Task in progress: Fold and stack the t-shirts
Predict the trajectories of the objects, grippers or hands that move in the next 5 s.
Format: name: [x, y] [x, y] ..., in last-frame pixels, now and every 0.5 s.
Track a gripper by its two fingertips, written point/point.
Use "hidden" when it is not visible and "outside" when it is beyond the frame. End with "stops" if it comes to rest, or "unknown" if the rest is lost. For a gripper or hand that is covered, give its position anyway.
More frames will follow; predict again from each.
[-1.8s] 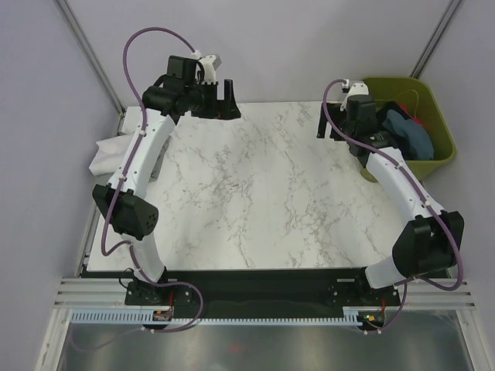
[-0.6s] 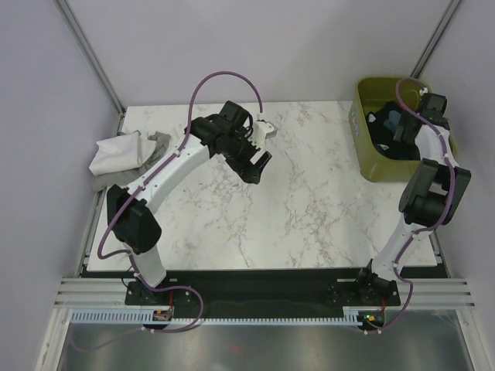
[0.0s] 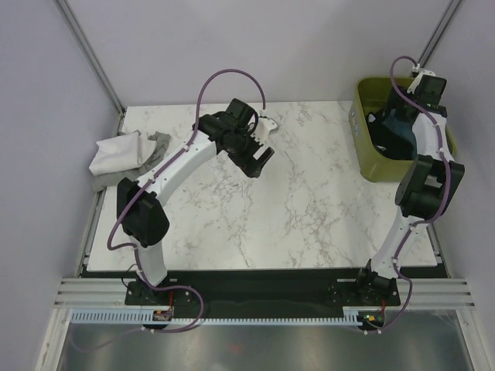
blue-grey t-shirt: [406, 133] [396, 109] [385, 85] [373, 91] [338, 140] [326, 179] [325, 201] [292, 182] [252, 173] [261, 197] [268, 202]
black t-shirt: [390, 135] [380, 121] [370, 107] stops
robot's left gripper: [243, 158]/[259, 175] [242, 153]/[258, 169] [225, 119]/[247, 133] [202, 111]/[227, 122] [197, 111]/[222, 121] [201, 121]/[225, 133] [205, 121]/[227, 133] [198, 119]/[222, 131] [163, 105]/[190, 110] [171, 109]/[197, 113] [180, 120]/[204, 124]
robot's right gripper: [385, 112]/[408, 117] [396, 116]/[396, 116] [416, 13]/[416, 13] outside outside [309, 144]/[321, 133] [293, 228]/[294, 215] [273, 178]/[273, 178] [257, 138]/[257, 138] [284, 181]/[289, 165] [265, 168]/[271, 158]

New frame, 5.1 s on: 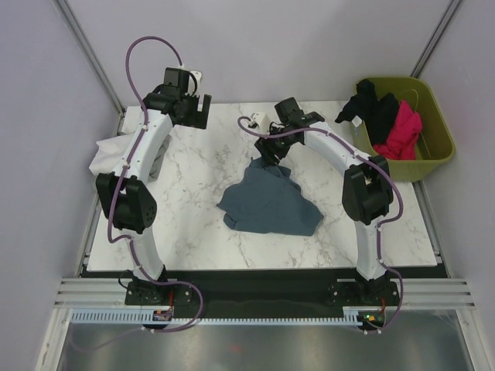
blue-grey t-shirt: [268, 202] [270, 189] [271, 175] [258, 165] [257, 183] [259, 191] [259, 191] [259, 191] [259, 191] [260, 179] [266, 128]
robot's left gripper: [180, 120]/[204, 125] [185, 122]/[208, 126] [187, 122]/[210, 127] [188, 121]/[211, 125] [211, 120]/[230, 123] [233, 171]/[245, 168] [222, 161]/[233, 159] [223, 161]/[231, 160] [231, 160]/[232, 160] [222, 133]/[222, 133] [182, 77]/[182, 77]
robot's right gripper: [264, 166]/[270, 155] [265, 172]/[268, 167] [270, 152]/[270, 152] [253, 114]/[253, 114] [291, 173]/[291, 173] [298, 187]/[298, 187] [299, 186]/[299, 186] [298, 183]/[298, 183] [298, 183]/[298, 183] [307, 150]/[307, 150] [328, 98]/[328, 98]

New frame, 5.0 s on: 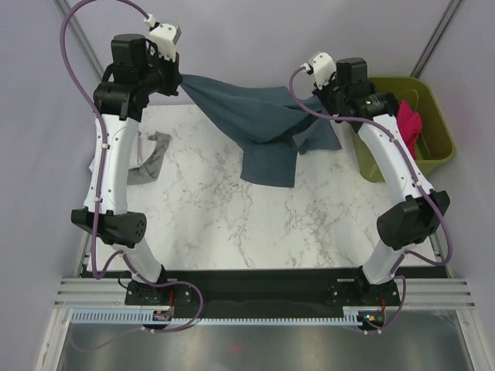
blue-grey t-shirt: [267, 124] [267, 159] [267, 178] [268, 185] [268, 185] [268, 185] [268, 185] [258, 153] [255, 138] [256, 143] [265, 148]
robot's left gripper: [181, 78]/[181, 78] [180, 120]/[180, 120] [184, 145]/[203, 156] [223, 135]/[236, 138] [244, 151]/[255, 152] [260, 164]/[267, 163] [265, 166]/[265, 166] [241, 122]/[241, 122] [209, 91]/[209, 91] [207, 99]/[207, 99] [220, 107]/[222, 107]
robot's right gripper: [328, 99]/[328, 99] [329, 124]/[329, 124] [303, 116]/[303, 116] [310, 146]/[310, 146] [315, 163]/[315, 163] [317, 162]/[317, 162] [317, 162]/[317, 162] [329, 140]/[329, 140] [330, 117]/[330, 117] [328, 118]/[328, 118] [316, 108]/[316, 108]

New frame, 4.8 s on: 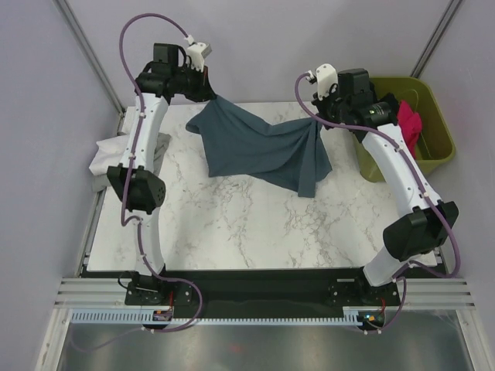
blue-grey t-shirt: [261, 146] [273, 152] [277, 154] [277, 153] [277, 153] [277, 154] [276, 152] [268, 151] [263, 150] stops
robot's left gripper: [216, 96]/[216, 96] [240, 119]/[254, 128] [272, 160]/[281, 166] [295, 178]/[303, 183] [301, 177]/[308, 182] [304, 181]/[305, 181] [290, 173]/[290, 173] [240, 121]/[240, 121] [216, 120]/[216, 120] [214, 124]/[214, 124] [214, 124]/[214, 124]
robot's right gripper: [320, 115]/[320, 115] [311, 111]/[311, 111] [319, 113]/[319, 113] [333, 112]/[333, 112] [334, 121]/[334, 121] [335, 121]/[335, 121] [336, 120]/[336, 120] [312, 125]/[312, 125] [277, 132]/[277, 132] [255, 139]/[259, 135] [309, 163]/[322, 156]

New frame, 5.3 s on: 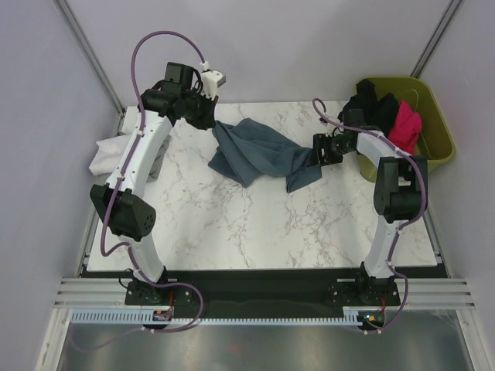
blue-grey t-shirt: [261, 153] [261, 153] [261, 154] [254, 150] [248, 149] [246, 150] [246, 150] [246, 150] [246, 150] [246, 150] [253, 138]
robot's left gripper: [214, 125]/[214, 125] [214, 125]/[214, 125] [215, 125]/[215, 125] [213, 127]/[213, 127] [210, 127]/[210, 127] [208, 128]/[208, 128] [208, 134]/[208, 134] [208, 134]/[208, 134] [207, 134]/[207, 134] [207, 136]/[207, 136] [204, 126]/[204, 126]
robot's right gripper: [307, 165]/[318, 164] [311, 170]/[322, 170] [317, 174]/[320, 174] [303, 130]/[303, 130] [258, 152]/[263, 149] [295, 112]/[302, 110] [272, 131]/[278, 129] [256, 134]/[259, 133] [263, 132]/[269, 127] [264, 130]/[269, 126] [279, 121]/[279, 121]

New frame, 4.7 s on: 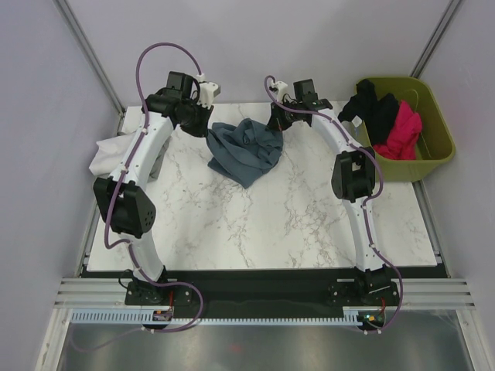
blue-grey t-shirt: [246, 150] [259, 126] [263, 115] [270, 162] [278, 210] [268, 207] [267, 199] [266, 198] [264, 193] stops
robot's left gripper: [207, 135]/[207, 135] [193, 103]/[193, 103] [149, 63]/[149, 63] [80, 89]/[80, 89] [174, 93]/[174, 93] [200, 139]/[200, 139] [188, 131]/[188, 131] [183, 132]/[183, 132] [179, 120]/[179, 120] [182, 125]/[182, 125] [185, 119]/[185, 119]
robot's right gripper: [267, 129]/[267, 129] [325, 72]/[325, 72] [378, 68]/[378, 68] [462, 81]/[462, 81] [353, 74]/[353, 74] [308, 112]/[308, 112] [295, 109]/[295, 109] [297, 107]/[297, 107] [293, 108]/[306, 104] [303, 97]/[316, 94] [308, 104]/[308, 104]

